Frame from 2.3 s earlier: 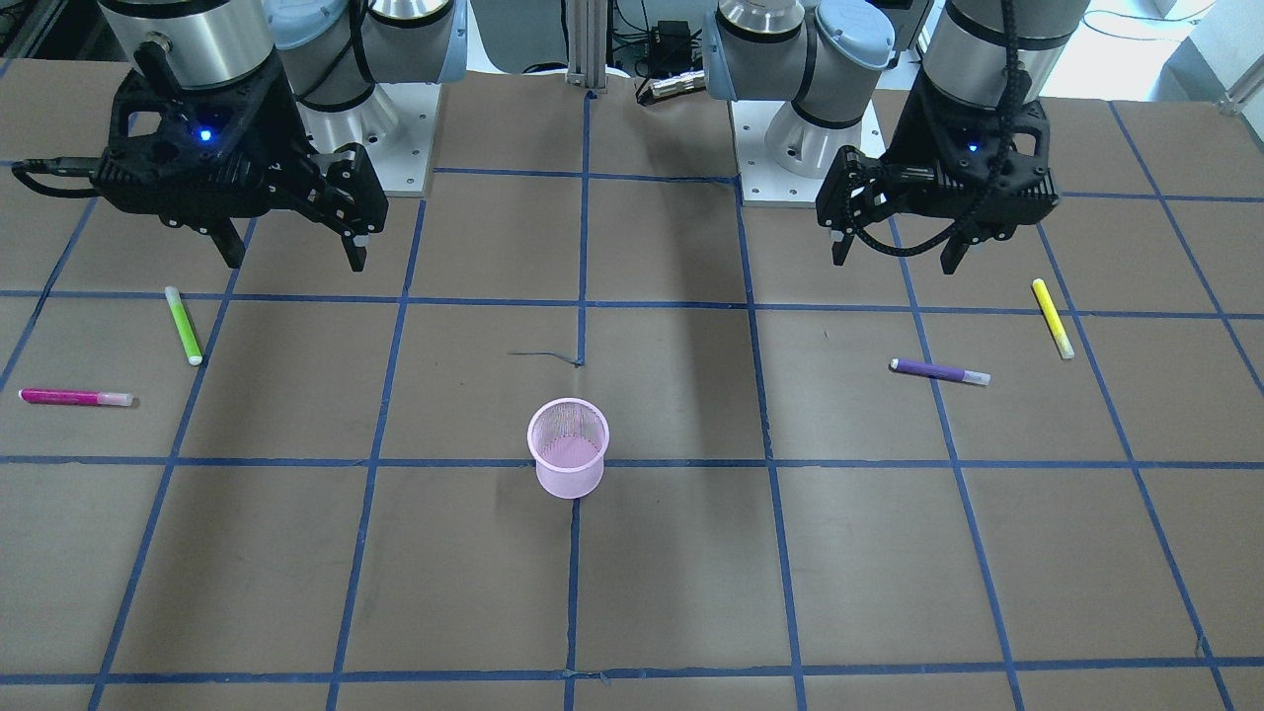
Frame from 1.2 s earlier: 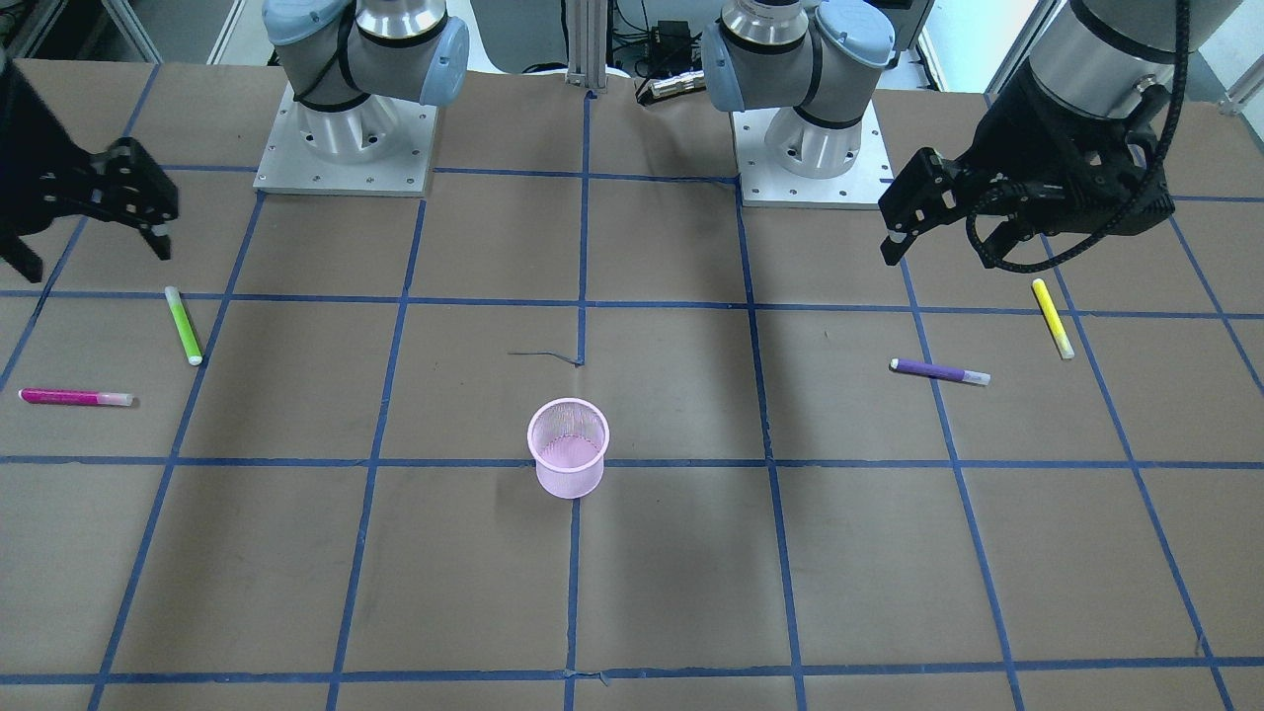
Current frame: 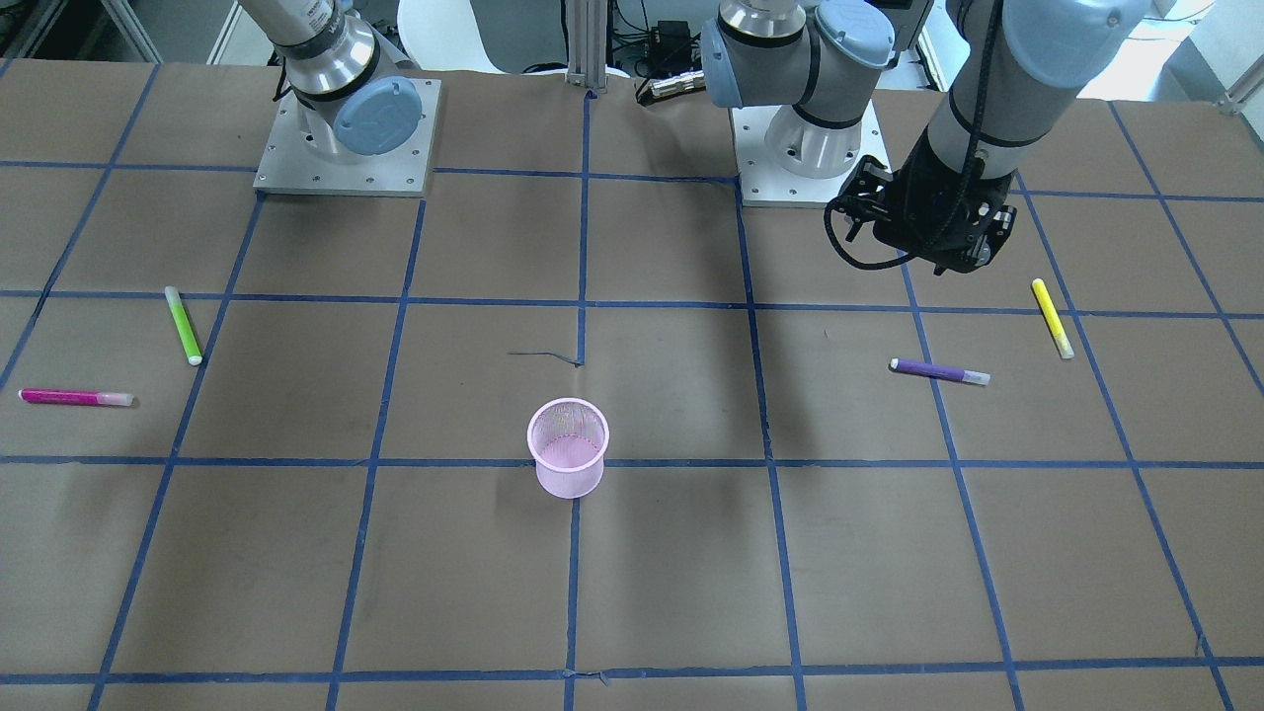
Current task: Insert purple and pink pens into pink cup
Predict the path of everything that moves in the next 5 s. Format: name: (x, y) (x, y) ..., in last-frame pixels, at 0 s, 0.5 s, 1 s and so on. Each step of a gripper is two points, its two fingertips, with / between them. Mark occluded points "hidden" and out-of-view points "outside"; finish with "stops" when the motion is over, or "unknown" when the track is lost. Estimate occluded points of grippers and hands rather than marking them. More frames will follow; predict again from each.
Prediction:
pink pen: (77, 397) (77, 397) (77, 397) (77, 397) (74, 394) (69, 386) (63, 378) (63, 366) (132, 357) (277, 390) (423, 422)
robot's left gripper: (935, 266)/(855, 236) (942, 278)/(875, 237) (925, 291)/(868, 245) (916, 312)/(878, 258) (915, 339)/(892, 282) (907, 359)/(897, 299) (916, 370)/(903, 311) (908, 381)/(895, 326) (918, 376)/(904, 323) (898, 379)/(888, 330) (899, 377)/(890, 332)
robot's right gripper: outside (18, 355)/outside (51, 365)/(20, 416) (53, 366)/(30, 411) (56, 370)/(38, 407) (55, 380)/(46, 399) (48, 375)/(42, 387) (17, 354)/(10, 367) (101, 337)/(92, 352) (273, 344)/(264, 359) (411, 383)/(402, 398)

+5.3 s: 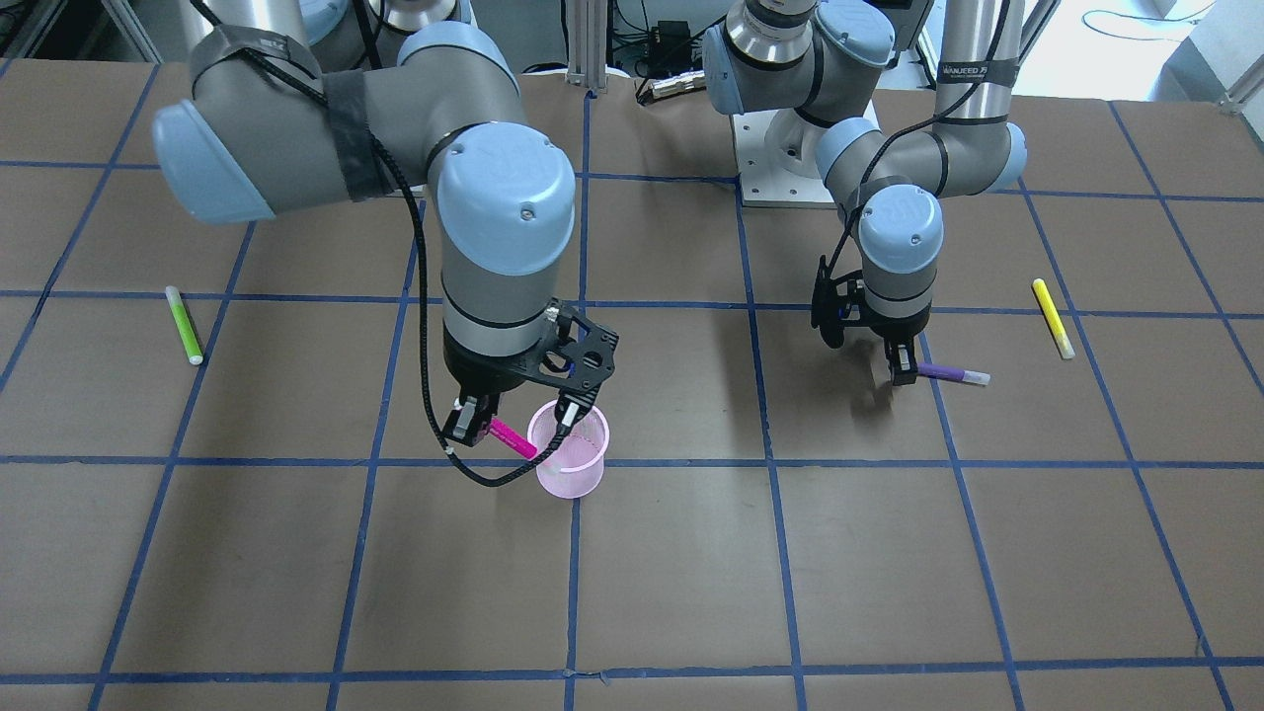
pink pen: (523, 444) (544, 441) (565, 438) (586, 435) stops
purple pen: (940, 371) (940, 371) (940, 371) (940, 371) (941, 366) (942, 360) (953, 362) (958, 371) (905, 374) (784, 366) (704, 385)
robot's left gripper: (899, 376)/(891, 334) (901, 376)/(893, 335) (902, 375)/(894, 337) (905, 375)/(897, 337) (910, 373)/(902, 337) (905, 365)/(900, 346) (905, 362)/(904, 352) (927, 373)/(925, 362) (882, 371)/(878, 360) (772, 359)/(765, 345) (653, 353)/(648, 337)
robot's right gripper: (482, 409)/(475, 423) (509, 384)/(503, 398) (515, 378)/(504, 406) (510, 350)/(477, 424) (406, 327)/(330, 394) (315, 264)/(200, 294) (317, 267)/(202, 260) (330, 288)/(220, 280) stops

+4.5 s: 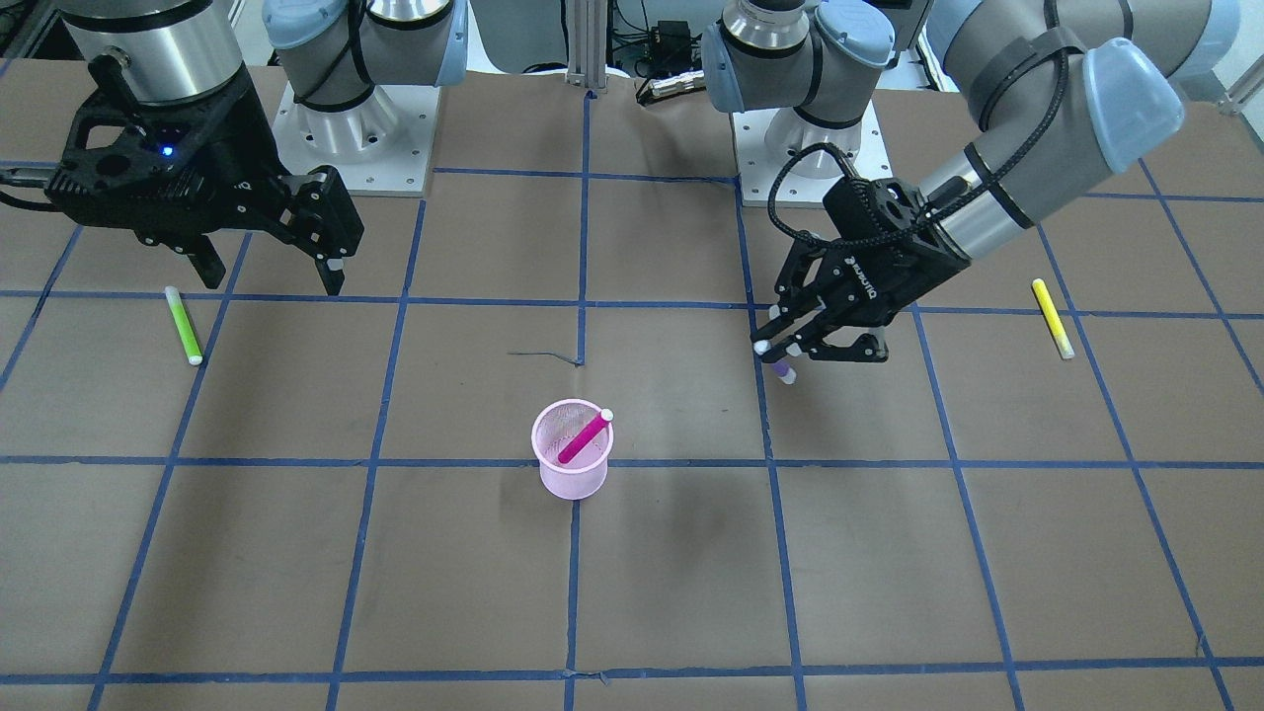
purple pen: (778, 365) (700, 386) (621, 407) (581, 423) (574, 435) (572, 450) (561, 444) stops
robot's left gripper: (764, 357)/(757, 343) (649, 354)/(644, 339) (594, 395)/(591, 381) (566, 408)/(563, 394) (565, 425)/(562, 410) (570, 441)/(562, 406) (597, 461)/(574, 379) (687, 456)/(628, 362) (852, 396)/(766, 319) (935, 316)/(838, 277) (933, 295)/(835, 281)

